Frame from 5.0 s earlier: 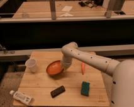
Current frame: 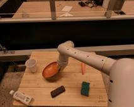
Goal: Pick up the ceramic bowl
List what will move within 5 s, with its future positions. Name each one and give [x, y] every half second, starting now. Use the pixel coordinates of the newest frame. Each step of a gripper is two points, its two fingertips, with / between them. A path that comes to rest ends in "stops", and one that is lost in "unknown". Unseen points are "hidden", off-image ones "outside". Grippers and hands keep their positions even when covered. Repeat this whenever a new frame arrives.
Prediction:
orange ceramic bowl: [52, 70] [51, 71] [51, 71] [51, 71] [50, 71] [50, 71] [50, 71] [49, 71] [49, 72] stops
robot's right gripper: [60, 71]/[59, 70] [60, 71]/[59, 70] [59, 71]/[59, 71] [59, 71]/[58, 71] [59, 71]/[58, 71] [59, 72]/[58, 71] [58, 72]/[57, 71] stops

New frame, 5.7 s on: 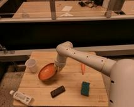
orange ceramic bowl: [48, 72] [47, 72] [47, 72] [47, 72] [47, 72] [46, 72] [46, 72] [46, 72] [45, 72] stops

